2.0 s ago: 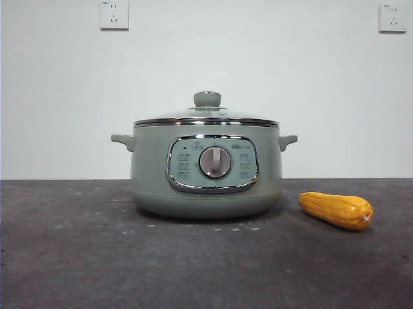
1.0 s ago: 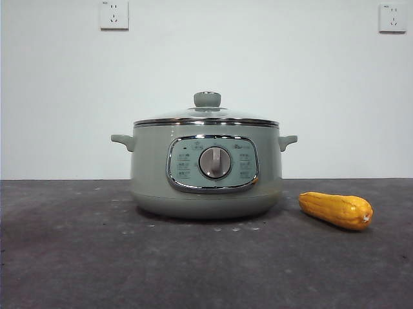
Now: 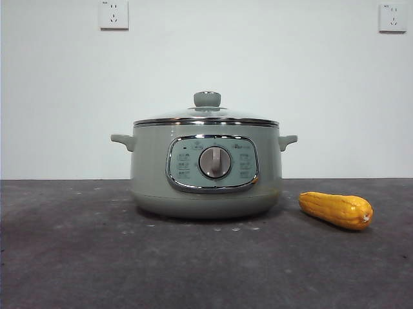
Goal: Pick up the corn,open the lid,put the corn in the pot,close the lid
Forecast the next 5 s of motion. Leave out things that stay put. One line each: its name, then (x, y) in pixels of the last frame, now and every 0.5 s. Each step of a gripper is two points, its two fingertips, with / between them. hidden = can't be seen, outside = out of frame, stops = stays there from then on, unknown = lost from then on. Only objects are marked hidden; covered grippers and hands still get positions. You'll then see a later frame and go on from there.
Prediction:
yellow corn cob: (336, 211) (336, 211) (336, 211) (336, 211) (352, 133) (395, 1) hidden hidden hidden hidden (376, 1)
glass pot lid with knob: (206, 114) (206, 114) (206, 114) (206, 114) (206, 114) (206, 114) (206, 114) (206, 114) (206, 114) (204, 106) (173, 41)
left gripper: outside outside outside outside outside outside (182, 75)/(220, 60) (192, 107)/(228, 100) (196, 107)/(224, 102) (193, 95)/(219, 91) outside
right gripper: outside outside (324, 168)/(374, 177) (331, 217)/(358, 212) (347, 138)/(373, 132) outside outside outside outside outside outside

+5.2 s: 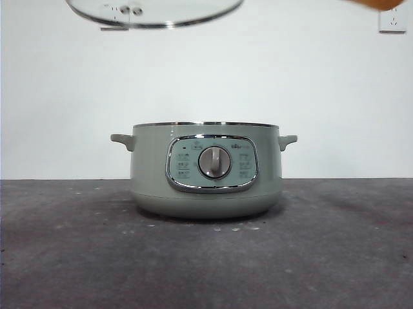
yellow corn cob: (376, 1) (247, 57) hidden hidden hidden hidden hidden hidden hidden hidden hidden
glass pot lid with knob: (155, 5) (117, 0) hidden hidden hidden hidden (144, 41) (188, 88) (202, 103) (206, 110) (204, 112)
left gripper: outside outside outside outside outside outside (164, 64)/(192, 60) (178, 73)/(205, 70) (192, 90)/(218, 87) (195, 99)/(222, 96) (194, 102)/(221, 99)
right gripper: outside (239, 59)/(263, 64) (209, 135)/(233, 138) (200, 157)/(226, 160) (193, 122)/(228, 131) (190, 68)/(232, 84) outside outside outside outside outside

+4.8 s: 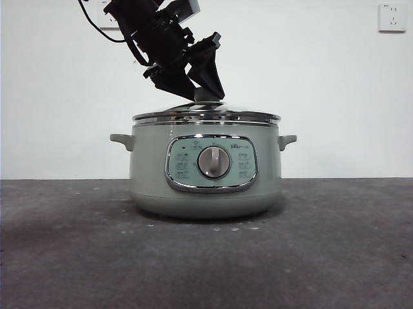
left gripper: (196, 102)/(223, 98) (192, 102)/(219, 100) (193, 103)/(220, 101) (195, 105)/(222, 103) (194, 105)/(221, 102) (188, 96)/(221, 87) (158, 34)/(193, 14) outside outside outside outside

